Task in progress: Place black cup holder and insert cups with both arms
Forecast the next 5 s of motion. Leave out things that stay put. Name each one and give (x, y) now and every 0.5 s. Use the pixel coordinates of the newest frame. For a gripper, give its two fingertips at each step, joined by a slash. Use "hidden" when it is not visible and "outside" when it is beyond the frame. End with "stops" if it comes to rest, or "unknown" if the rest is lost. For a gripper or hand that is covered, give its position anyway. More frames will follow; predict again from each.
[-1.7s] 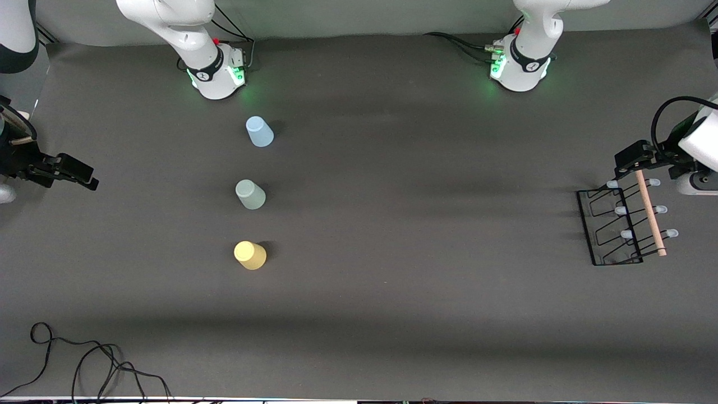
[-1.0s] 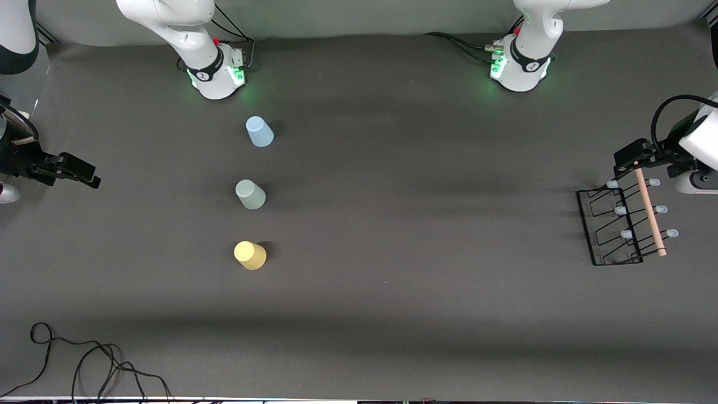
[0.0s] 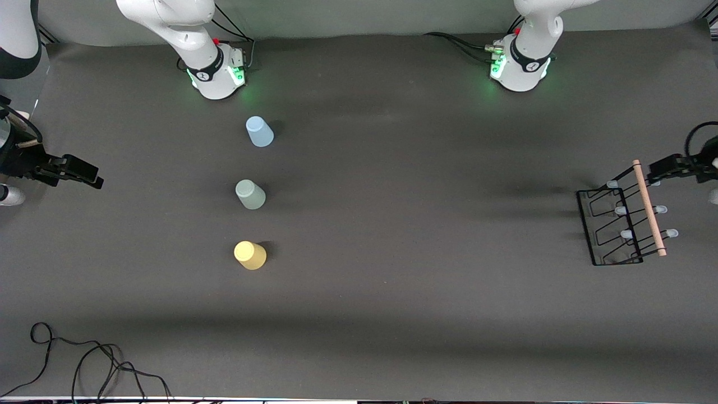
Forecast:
black wire cup holder with wooden handle: (626, 220) (626, 220) (626, 220) (626, 220) (626, 220) (630, 220) (641, 223) (613, 226) (475, 223) (407, 219) (388, 220)
pale green cup: (250, 194) (250, 194) (250, 194) (250, 194) (250, 194) (250, 194) (250, 195) (249, 196) (244, 196) (236, 195) (234, 194)
robot's left gripper: (650, 179)/(696, 178) (680, 178)/outside (648, 193)/(687, 194) (635, 203)/(671, 204) (633, 203)/(659, 203) (642, 204)/(648, 204) (687, 198)/(694, 198) (626, 213)/(633, 213) (470, 202)/(477, 201) (399, 198)/(405, 197) (385, 206)/(391, 205)
robot's right gripper: (59, 182)/(100, 185) (62, 182)/(103, 184) (92, 179)/(131, 184) (167, 176)/(204, 184) (210, 186)/(241, 192) (226, 188)/(254, 193) (234, 189)/(261, 194) (239, 192)/(258, 195) (232, 190)/(252, 193) (223, 189)/(244, 193) (218, 188)/(240, 193)

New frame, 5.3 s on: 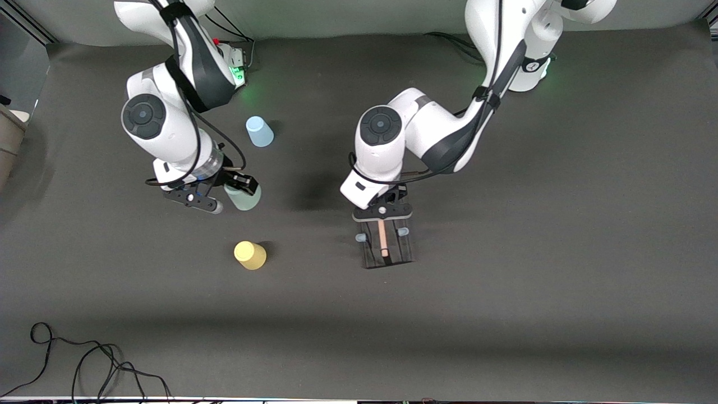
pale green cup: (242, 193) (262, 197) (286, 198) (318, 197) (331, 198) (344, 200) (352, 199) stops
yellow cup: (250, 255) (250, 255) (250, 255) (250, 255) (250, 255) (250, 255) (250, 255) (250, 255) (250, 255) (255, 247) (262, 236)
robot's left gripper: (375, 205)/(381, 205) (372, 207)/(377, 206) (365, 209)/(380, 207) (432, 210)/(474, 207) (588, 203)/(638, 208) (640, 179)/(691, 184) (642, 168)/(693, 169) (624, 158)/(677, 161) (611, 155)/(664, 158) (613, 156)/(665, 159) (618, 159)/(669, 161)
robot's right gripper: (229, 186)/(251, 192) (251, 188)/(272, 196) (275, 189)/(295, 199) (309, 185)/(329, 197) (337, 175)/(356, 187) (337, 180)/(356, 191) (323, 187)/(350, 204) (246, 217)/(279, 229) (218, 244)/(248, 252) (233, 252)/(260, 258) (233, 249)/(253, 254)

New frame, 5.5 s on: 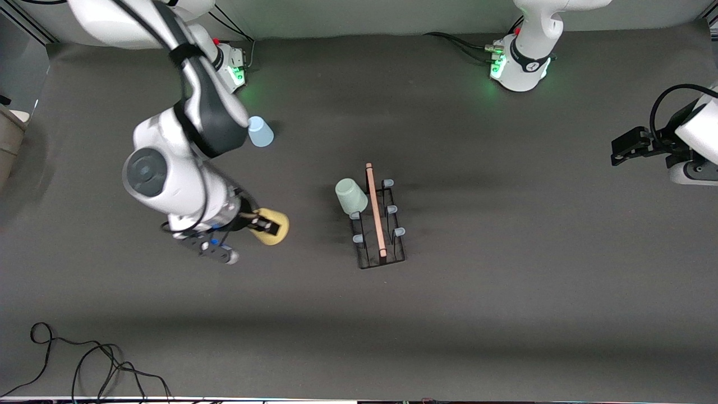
yellow cup: (269, 226) (316, 225) (341, 233) (352, 241) (362, 240) stops
robot's left gripper: (615, 161)/(666, 163) (616, 165)/(668, 167) (619, 169)/(671, 171) (615, 171)/(666, 173) (610, 176)/(661, 179) stops
robot's right gripper: (255, 222)/(276, 231) (305, 215)/(326, 227) (332, 226)/(351, 239) (340, 234)/(359, 247) (334, 236)/(360, 252) (262, 229)/(295, 245) (132, 197)/(173, 205) (54, 186)/(97, 192) (50, 192)/(91, 195) (56, 182)/(98, 184) (49, 182)/(94, 184)

